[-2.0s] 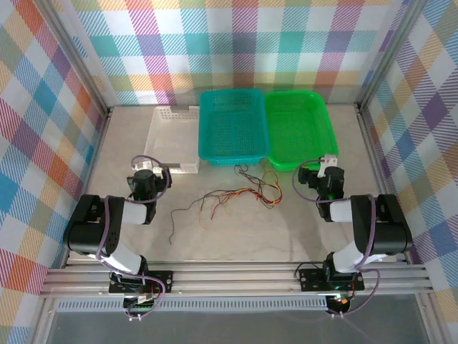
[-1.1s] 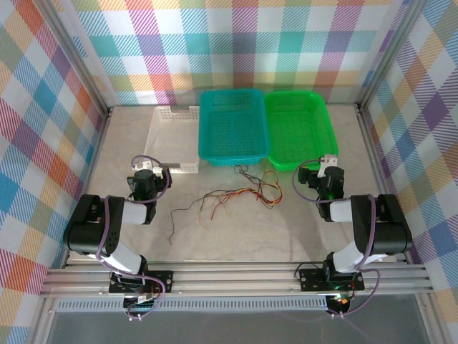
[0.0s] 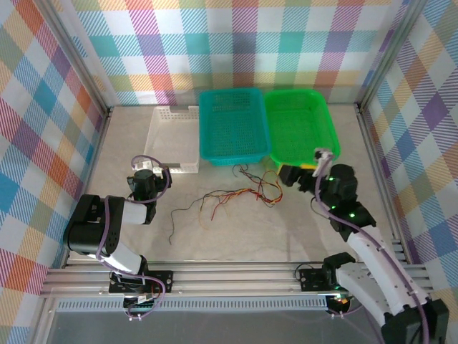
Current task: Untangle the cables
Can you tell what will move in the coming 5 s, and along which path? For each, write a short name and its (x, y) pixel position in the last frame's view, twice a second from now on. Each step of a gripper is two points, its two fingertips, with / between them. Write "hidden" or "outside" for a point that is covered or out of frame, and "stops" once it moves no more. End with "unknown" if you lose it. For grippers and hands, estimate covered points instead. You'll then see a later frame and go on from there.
black cable: (234, 190) (234, 190) (234, 190) (234, 189) (230, 188) (226, 186) (222, 191) (221, 190) (222, 193) (225, 191) (233, 192)
red cable: (250, 192) (250, 192) (250, 192) (248, 189) (242, 185) (234, 182) (230, 187) (229, 185) (228, 185) (231, 183) (237, 183)
tangled yellow, red and black cables: (240, 194) (240, 194) (240, 194) (238, 192) (234, 190) (228, 188) (223, 192) (223, 192) (224, 192) (227, 191) (233, 191)
robot's left gripper: (139, 175)/(163, 170) (138, 175)/(162, 170) (134, 169)/(159, 163) (127, 168)/(150, 155) (138, 190)/(156, 172) (178, 183)/(198, 174) (206, 187)/(223, 186) (219, 199)/(228, 200) (225, 202)/(226, 203) (225, 196)/(226, 196) (237, 200)/(238, 200)
robot's right gripper: (281, 165)/(301, 166) (265, 200)/(287, 205) (260, 195)/(273, 199) (259, 192)/(263, 193) (255, 189)/(257, 189) (247, 180)/(248, 180) (243, 182)/(245, 182) (243, 181)/(244, 180) (243, 180)/(245, 180) (250, 175)/(258, 173) (249, 185)/(254, 185)

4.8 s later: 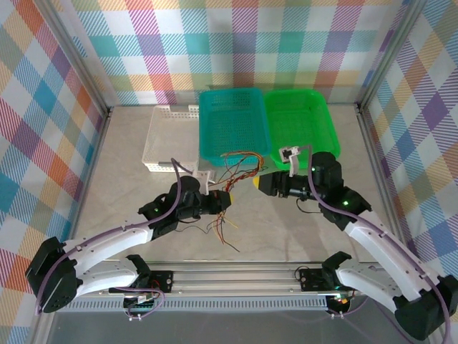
black cable: (230, 191) (237, 193) (234, 191) (234, 193) (234, 191) (235, 192) (235, 194) (235, 195) (233, 197) (230, 200) (236, 191)
red cable: (235, 181) (240, 186) (238, 184) (238, 186) (237, 186) (236, 187) (236, 189) (236, 191) (234, 192) (233, 193) (233, 189)
tangled yellow, red and black cables: (231, 190) (237, 193) (235, 192) (235, 193) (234, 193) (234, 194) (234, 197) (234, 199) (233, 201) (231, 203) (239, 197)
robot's left gripper: (232, 198)/(232, 198) (240, 204)/(241, 204) (237, 200)/(238, 200) (237, 202)/(238, 202) (239, 205)/(240, 205) (229, 203)/(240, 209) (227, 200)/(236, 206) (233, 201)/(233, 202) (227, 201)/(227, 201) (221, 196)/(221, 196) (212, 191)/(212, 191)
robot's right gripper: (254, 180)/(260, 178) (245, 184)/(249, 184) (246, 187)/(252, 188) (239, 184)/(245, 184) (238, 183)/(239, 183) (238, 186)/(239, 186) (237, 192)/(237, 192) (237, 192)/(237, 192) (237, 196)/(238, 196) (244, 196)/(244, 196) (261, 190)/(261, 190)

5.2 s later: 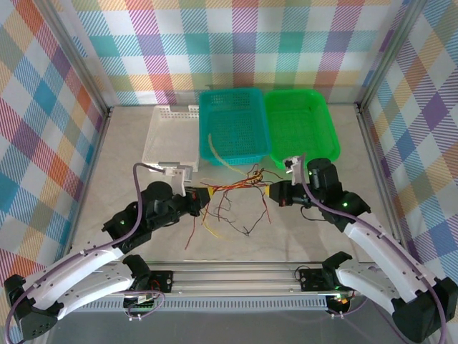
black cable: (238, 188) (288, 186) (266, 195) (257, 201) (251, 205) (245, 203) (239, 199) (234, 197) (219, 199) (203, 189) (186, 177)
red cable: (233, 187) (285, 186) (266, 191) (259, 195) (254, 197) (247, 195) (241, 190) (237, 187) (226, 186) (214, 179) (204, 169)
tangled yellow, red and black cables: (242, 194) (283, 192) (261, 199) (255, 204) (250, 208) (245, 207) (241, 204) (240, 203) (241, 209) (244, 213) (255, 208)
robot's left gripper: (209, 188)/(209, 188) (196, 187)/(196, 187) (220, 192)/(232, 193) (243, 203)/(252, 208) (248, 207)/(253, 210) (243, 201)/(243, 201) (241, 194)/(241, 194) (240, 192)/(241, 192) (225, 189)/(225, 189) (190, 173)/(190, 173) (170, 166)/(171, 166)
robot's right gripper: (268, 188)/(268, 188) (287, 187)/(287, 187) (272, 188)/(272, 188) (260, 194)/(260, 194) (256, 194)/(257, 194) (256, 193)/(261, 191) (253, 198)/(261, 195) (243, 193)/(251, 187) (250, 190)/(250, 189) (257, 201)/(257, 201) (277, 191)/(277, 191)

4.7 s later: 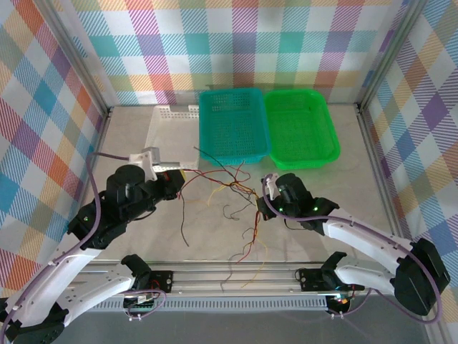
black cable: (197, 182) (179, 174) (161, 166) (142, 158) (163, 159) (178, 160) (189, 170) (203, 177) (212, 185) (215, 189) (217, 189)
red cable: (209, 175) (201, 166) (193, 156) (185, 147) (197, 150) (207, 154) (216, 165) (229, 176) (240, 183) (243, 185) (244, 184)
tangled yellow, red and black cables: (245, 214) (261, 204) (276, 194) (292, 183) (270, 188) (252, 193) (248, 195) stops
robot's left gripper: (182, 171)/(182, 171) (165, 164)/(165, 164) (132, 149)/(132, 149) (144, 151)/(144, 151) (165, 153)/(165, 153) (174, 158)/(174, 158) (183, 165)/(183, 165) (198, 172)/(198, 172) (213, 180)/(213, 180) (218, 186)/(218, 186) (217, 185)/(220, 186)
robot's right gripper: (258, 201)/(259, 201) (287, 188)/(288, 188) (317, 196)/(317, 196) (315, 184)/(316, 184) (290, 177)/(290, 177) (272, 186)/(272, 186) (265, 177)/(274, 177) (251, 179)/(263, 174) (230, 187)/(242, 175) (229, 184)/(235, 177) (234, 181)/(234, 181)

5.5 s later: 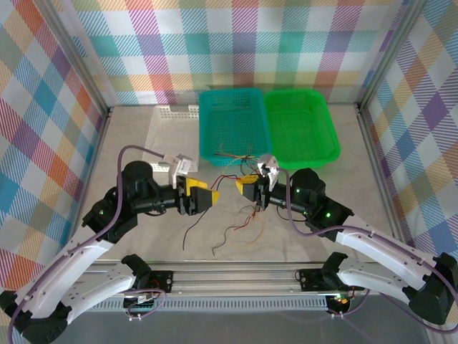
black cable: (221, 188) (220, 186) (218, 187) (217, 186) (221, 190) (226, 199) (225, 198) (225, 197) (223, 191) (219, 186) (215, 180)
red cable: (247, 183) (247, 182) (245, 182) (244, 184) (247, 202) (249, 228) (249, 229) (249, 230) (249, 231) (248, 228) (246, 225)
robot's left gripper: (208, 186)/(219, 194) (203, 197)/(210, 207) (207, 200)/(211, 207) (207, 203)/(207, 203) (197, 193)/(197, 193) (208, 192)/(208, 192) (210, 190)/(210, 190) (212, 187)/(212, 187) (209, 182)/(209, 182) (203, 170)/(204, 170) (203, 162)/(203, 162)
robot's right gripper: (238, 182)/(238, 181) (237, 180)/(238, 180) (235, 182)/(235, 182) (235, 185)/(235, 185) (245, 192)/(245, 191) (237, 196)/(243, 191) (230, 204)/(238, 200) (223, 211)/(230, 205) (227, 212)/(230, 209) (231, 219)/(238, 214) (233, 228)/(241, 222)

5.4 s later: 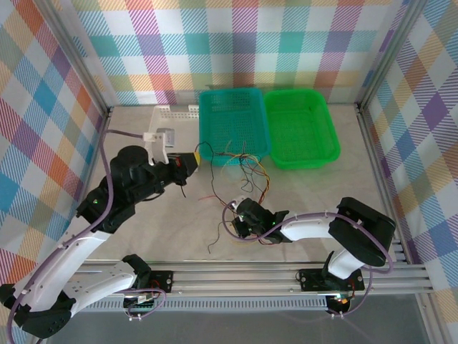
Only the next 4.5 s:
black cable: (211, 176) (176, 150) (166, 105) (164, 122) (162, 125) (168, 133) (171, 138) (176, 143) (182, 146) (182, 147)
red cable: (244, 223) (245, 225) (250, 219) (263, 195) (267, 181) (272, 177) (276, 179) (277, 182) stops
robot's left gripper: (198, 154)/(198, 154) (170, 123)/(170, 123) (158, 90)/(158, 90) (153, 91)/(153, 91) (156, 94)/(156, 94) (163, 107)/(163, 107) (173, 132)/(173, 132) (177, 146)/(177, 146) (177, 146)/(181, 146) (168, 142)/(178, 139)
robot's right gripper: (234, 222)/(236, 221) (238, 225)/(238, 224) (241, 217)/(241, 217) (264, 199)/(264, 198) (263, 186)/(263, 185) (267, 183)/(268, 183) (275, 185)/(275, 185) (272, 189)/(272, 189) stops

